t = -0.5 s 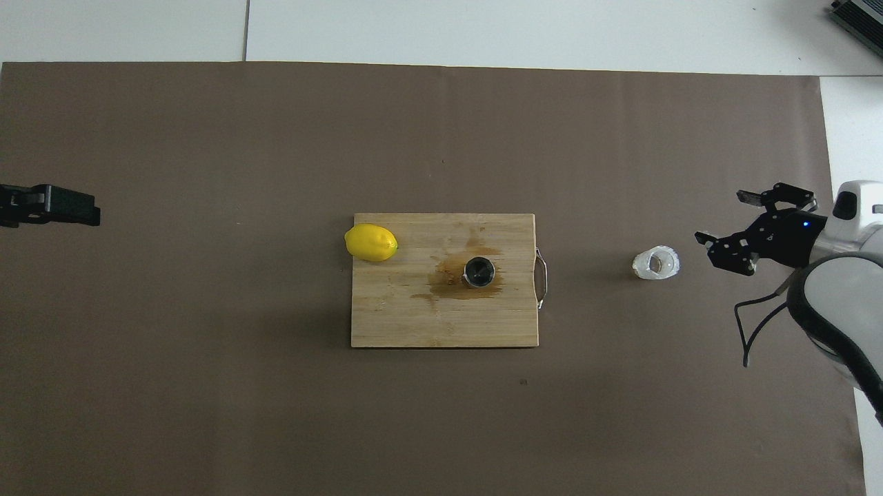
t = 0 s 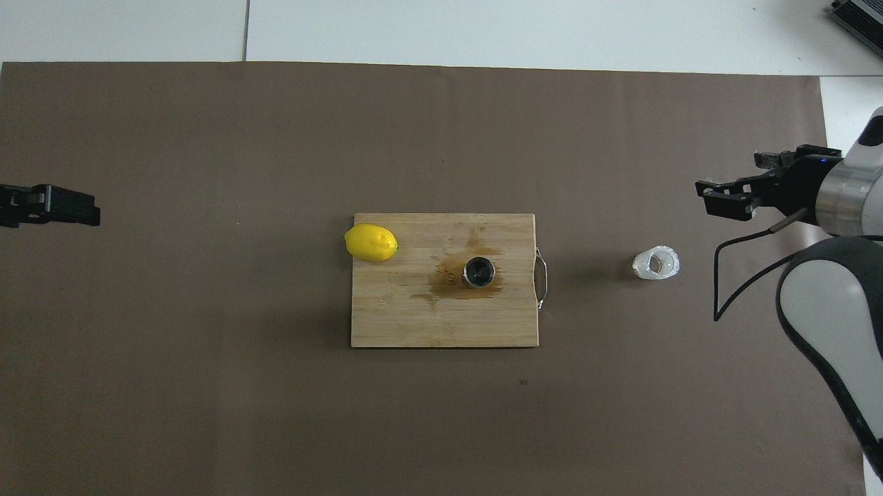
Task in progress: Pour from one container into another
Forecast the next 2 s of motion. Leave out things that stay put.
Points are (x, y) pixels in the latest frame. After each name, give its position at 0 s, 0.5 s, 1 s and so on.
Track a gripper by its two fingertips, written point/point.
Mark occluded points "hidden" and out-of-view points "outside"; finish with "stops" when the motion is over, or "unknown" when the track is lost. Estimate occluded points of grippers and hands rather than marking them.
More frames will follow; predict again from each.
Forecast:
robot's right gripper: (761, 158)/(700, 181) (797, 182)/(723, 188) (800, 222)/(725, 217) (805, 230)/(730, 225) (808, 231)/(732, 226)

